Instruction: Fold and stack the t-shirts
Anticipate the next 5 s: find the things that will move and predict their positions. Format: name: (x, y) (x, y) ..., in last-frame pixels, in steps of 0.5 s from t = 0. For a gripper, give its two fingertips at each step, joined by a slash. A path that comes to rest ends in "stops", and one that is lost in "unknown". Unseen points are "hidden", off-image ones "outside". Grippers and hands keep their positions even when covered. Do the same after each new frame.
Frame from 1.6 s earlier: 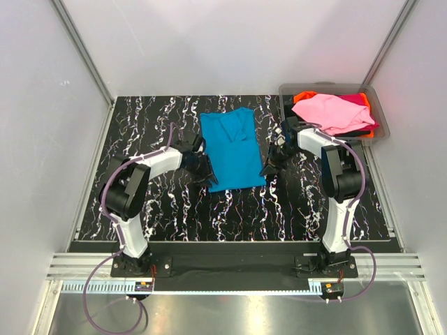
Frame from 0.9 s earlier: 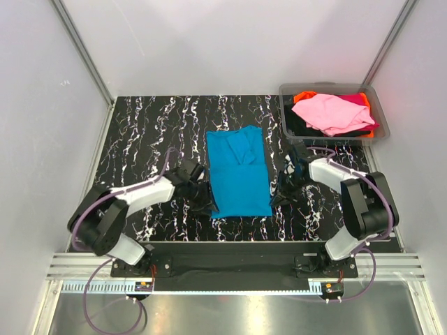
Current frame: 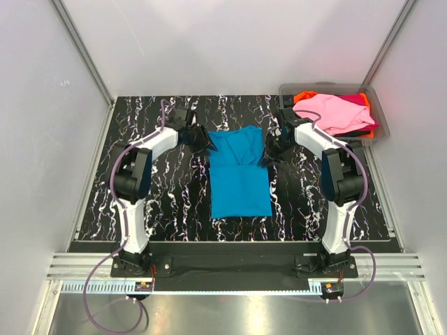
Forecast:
blue t-shirt: (239, 172) (238, 171) (237, 170) (237, 170) (237, 170) (237, 170) (237, 170) (237, 176) (237, 188) (236, 193) (235, 177)
robot's left gripper: (210, 153)/(217, 149) (214, 145)/(220, 140) (196, 155)/(207, 149) (200, 220)/(210, 210) (207, 217)/(213, 206) (211, 215)/(214, 206) (213, 213)/(214, 207) (211, 213)/(211, 213) (211, 231)/(211, 231) (210, 235)/(210, 235) (206, 182)/(206, 182)
robot's right gripper: (258, 165)/(262, 167) (258, 165)/(261, 166) (264, 175)/(277, 180) (265, 202)/(275, 213) (265, 209)/(271, 220) (262, 210)/(266, 219) (262, 208)/(264, 215) (264, 214)/(264, 214) (266, 229)/(266, 229) (266, 236)/(266, 237) (264, 192)/(264, 192)

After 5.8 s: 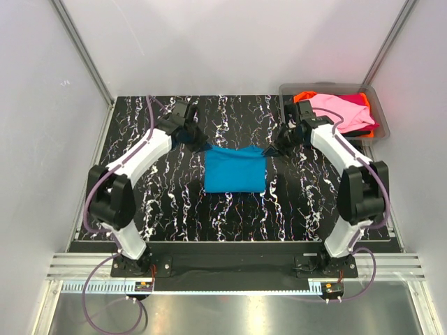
blue t-shirt: (235, 170) (235, 165) (233, 163) (233, 161) (233, 161) (233, 161) (234, 161) (234, 161) (235, 162) (235, 162) (227, 159)
robot's left gripper: (210, 147)/(210, 147) (210, 141)/(210, 141) (210, 138)/(210, 138) (195, 128)/(203, 123) (200, 156)/(210, 153) (197, 167)/(208, 164) (193, 162)/(204, 159) (188, 160)/(199, 156) (195, 142)/(208, 139) (209, 145)/(221, 142) (214, 147)/(214, 147)
robot's right gripper: (263, 155)/(264, 155) (261, 146)/(261, 146) (258, 144)/(259, 145) (269, 123)/(278, 128) (255, 145)/(265, 148) (254, 143)/(261, 145) (256, 141)/(256, 141) (261, 139)/(261, 139) (260, 143)/(272, 146) (270, 147)/(284, 150) (271, 160)/(285, 163)

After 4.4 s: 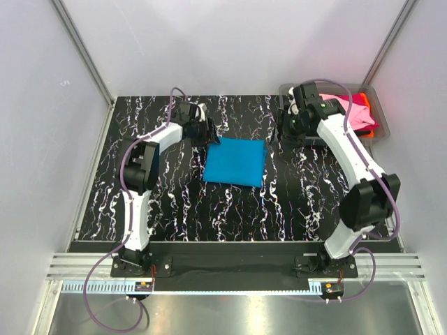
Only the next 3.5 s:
blue t-shirt: (235, 162) (230, 160) (200, 150) (158, 133) (145, 121) (135, 113) stops
robot's left gripper: (208, 145)/(220, 142) (216, 147)/(216, 147) (177, 140)/(178, 140) (140, 111)/(140, 111) (128, 102)/(129, 102) (114, 97)/(117, 97) (118, 103)/(139, 102) (187, 156)/(208, 153)
robot's right gripper: (270, 145)/(284, 148) (271, 159)/(285, 162) (270, 167)/(286, 172) (271, 173)/(286, 178) (268, 169)/(283, 174) (266, 166)/(281, 171) (266, 166)/(281, 172) (275, 189)/(288, 201)

